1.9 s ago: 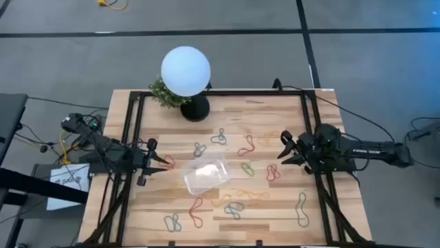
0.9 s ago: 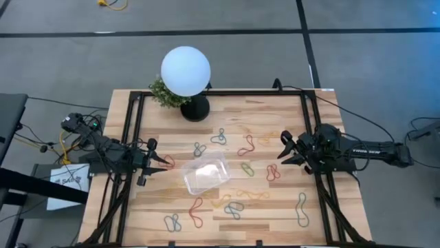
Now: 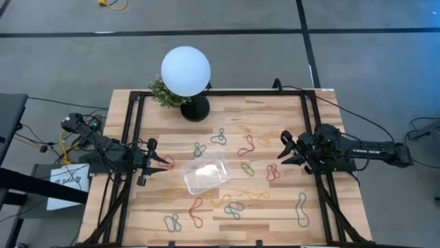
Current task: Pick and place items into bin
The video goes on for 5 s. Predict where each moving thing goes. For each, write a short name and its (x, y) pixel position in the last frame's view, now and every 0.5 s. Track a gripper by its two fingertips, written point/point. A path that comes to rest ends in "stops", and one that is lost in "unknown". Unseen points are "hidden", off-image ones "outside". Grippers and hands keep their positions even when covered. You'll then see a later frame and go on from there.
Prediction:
robot's left gripper: (169, 165)/(168, 170) (169, 165)/(168, 170) (169, 165)/(168, 170) (169, 165)/(168, 170) (170, 160)/(169, 165) (170, 157)/(169, 163) stops
robot's right gripper: (280, 163)/(277, 158) (280, 163)/(277, 158) (280, 163)/(277, 158) (280, 162)/(277, 158) (281, 162)/(277, 157) (270, 139)/(270, 135) (270, 130)/(271, 126) (289, 147)/(292, 144) (294, 153)/(296, 149) (294, 151)/(297, 148) (293, 147)/(293, 147)

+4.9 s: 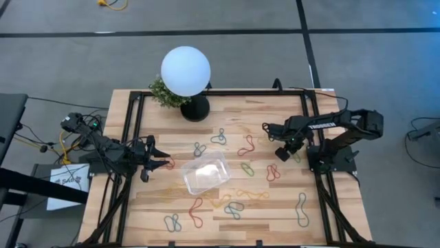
green rubber band: (296, 156) (254, 146) (228, 140) hidden hidden hidden (213, 170) stops
robot's right gripper: (294, 150)/(294, 149) (259, 137)/(259, 137) (211, 152)/(211, 152) (211, 166)/(211, 166) (208, 169)/(208, 168) (212, 165)/(212, 161) (234, 150)/(235, 146) (250, 162)/(251, 158) (248, 166)/(249, 163) stops

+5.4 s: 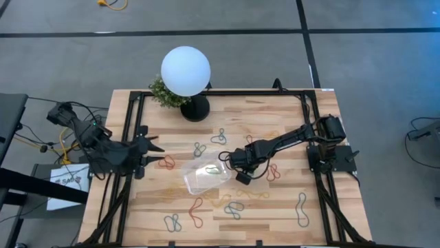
light green rubber band: (247, 169) hidden hidden hidden hidden hidden hidden hidden hidden (214, 180) (214, 180)
robot's right gripper: (247, 166)/(247, 166) (230, 158)/(230, 158) (209, 162)/(209, 162) (211, 169)/(211, 169) (211, 177)/(211, 177) (211, 183)/(211, 183) (212, 183)/(212, 183) (209, 180)/(209, 177) (204, 173)/(204, 170) (223, 167)/(223, 163) (255, 159)/(253, 155)

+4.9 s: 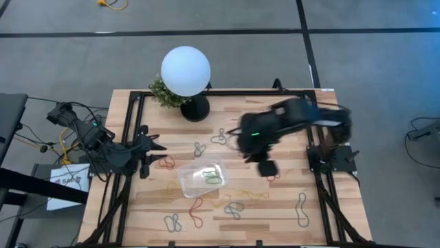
red rubber band: (167, 163) (167, 163) hidden hidden hidden hidden (188, 158) hidden hidden hidden hidden
robot's left gripper: (167, 149)/(168, 154) (161, 158)/(162, 163) (169, 169)/(170, 174) (169, 168)/(170, 173) (170, 169)/(170, 169) (170, 162)/(170, 162) (185, 158)/(185, 158) (191, 174)/(191, 174) (188, 184)/(188, 184) (186, 176)/(186, 178) (193, 186)/(192, 188)

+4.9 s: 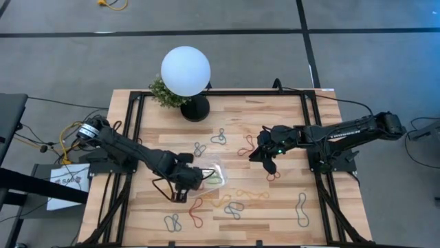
robot's left gripper: (190, 181)/(190, 184) (193, 207)/(192, 209) (196, 220)/(195, 222) (197, 225)/(196, 227) (198, 226)/(197, 228) (197, 226)/(197, 228) (197, 231)/(197, 231) (190, 192)/(190, 192) (190, 172)/(190, 172) (190, 179)/(190, 179) (191, 177)/(190, 180)
robot's right gripper: (249, 160)/(249, 157) (249, 160)/(249, 157) (249, 160)/(249, 157) (249, 163)/(249, 160) (250, 166)/(250, 163) (250, 166)/(250, 163) (249, 160)/(249, 157) (251, 168)/(251, 166) (256, 183)/(255, 181) stops

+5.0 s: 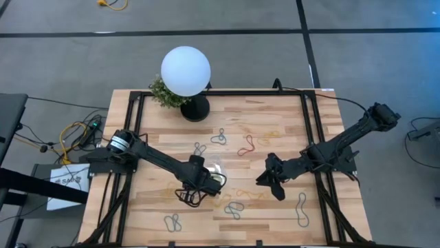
red rubber band: hidden hidden (273, 172) (273, 172) (273, 172) hidden hidden hidden hidden hidden (195, 175)
robot's left gripper: (191, 177)/(190, 180) (187, 175)/(186, 180) (185, 163)/(186, 169) (167, 149)/(169, 154) (173, 155)/(174, 160) (175, 157)/(176, 162) (175, 157)/(176, 162) (175, 157)/(176, 162) (175, 157)/(176, 162) (174, 154)/(176, 159) (174, 147)/(176, 152)
robot's right gripper: (256, 183)/(256, 181) (252, 176)/(253, 174) (248, 167)/(248, 164) (247, 160)/(247, 157) (262, 162)/(263, 160) (277, 169)/(279, 167) (273, 172)/(275, 170) (269, 168)/(271, 167) (249, 165)/(249, 165) (208, 158)/(208, 158) (194, 176)/(194, 176)

